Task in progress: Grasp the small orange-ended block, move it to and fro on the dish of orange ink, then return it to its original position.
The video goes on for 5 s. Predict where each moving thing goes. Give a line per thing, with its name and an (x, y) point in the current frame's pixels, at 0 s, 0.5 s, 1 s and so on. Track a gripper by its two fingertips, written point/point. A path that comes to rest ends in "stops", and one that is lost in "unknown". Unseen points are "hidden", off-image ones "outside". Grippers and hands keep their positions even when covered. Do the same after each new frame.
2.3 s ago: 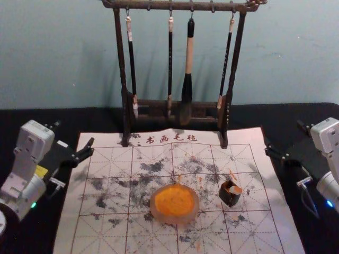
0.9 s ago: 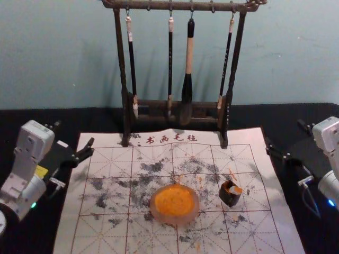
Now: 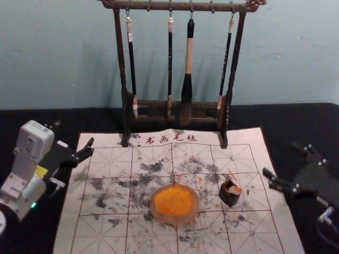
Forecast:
small orange-ended block: (234, 192) (234, 192) (234, 192) (234, 192) (234, 192) (234, 192) (234, 192) (235, 190) (236, 189) (237, 183) (240, 174)
robot's right gripper: (265, 168)/(292, 144) (241, 201)/(262, 172) (235, 205)/(254, 175) (233, 201)/(252, 172) (231, 199)/(249, 170) (231, 200)/(249, 171) (233, 194)/(245, 175) (238, 188)/(242, 182) (240, 187)/(242, 183) (242, 182)/(244, 179) (246, 173)/(248, 170)

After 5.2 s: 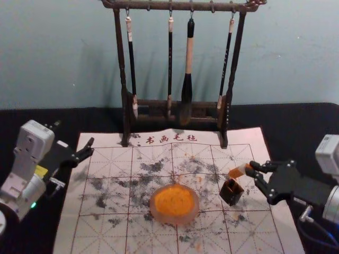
small orange-ended block: (240, 170) (228, 162) (211, 173) (193, 190) (185, 200) (180, 199) (180, 193) (186, 194) (183, 200) (174, 199) (175, 196)
robot's right gripper: (248, 167)/(251, 163) (239, 155)/(241, 152) (211, 166)/(213, 162) (199, 187)/(200, 183) (189, 200)/(189, 195) (183, 195)/(184, 191) (182, 188)/(183, 184) (191, 188)/(192, 184) (188, 198)/(189, 194) (175, 195)/(176, 191) (176, 183)/(177, 179)

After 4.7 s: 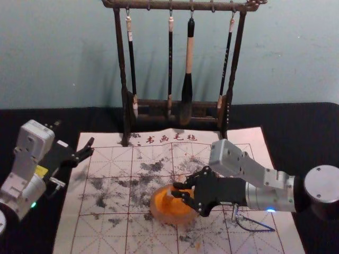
small orange-ended block: (169, 196) (178, 196) (187, 197) (179, 202) (171, 193) (174, 194) (178, 198) (181, 200) (175, 198) (180, 190) (186, 192)
robot's right gripper: (173, 189)/(174, 185) (181, 180)/(182, 177) (192, 190)/(193, 186) (183, 198)/(184, 194) (173, 187)/(174, 183) (182, 183)/(183, 179) (190, 191)/(191, 187) (183, 196)/(184, 192) (175, 192)/(176, 188) (182, 185)/(183, 181) (189, 189)/(190, 186)

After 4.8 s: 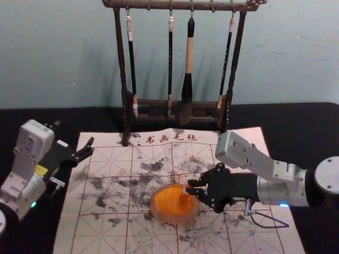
small orange-ended block: (186, 192) (187, 192) (199, 179) (214, 177) (230, 176) (238, 177) (237, 182) (236, 187) stops
robot's right gripper: (188, 188)/(189, 184) (190, 187)/(191, 183) (201, 174)/(202, 170) (232, 155)/(233, 152) (244, 162)/(246, 158) (243, 171)/(245, 168) (241, 176)/(243, 173) (239, 182)/(241, 179) (238, 185)/(240, 182) stops

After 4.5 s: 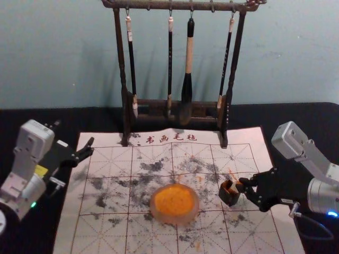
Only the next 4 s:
robot's right gripper: (238, 185)/(240, 181) (238, 185)/(240, 181) (233, 191)/(242, 175) (230, 193)/(246, 165) (242, 141)/(268, 119) (270, 149)/(301, 131) (273, 153)/(304, 136) stops

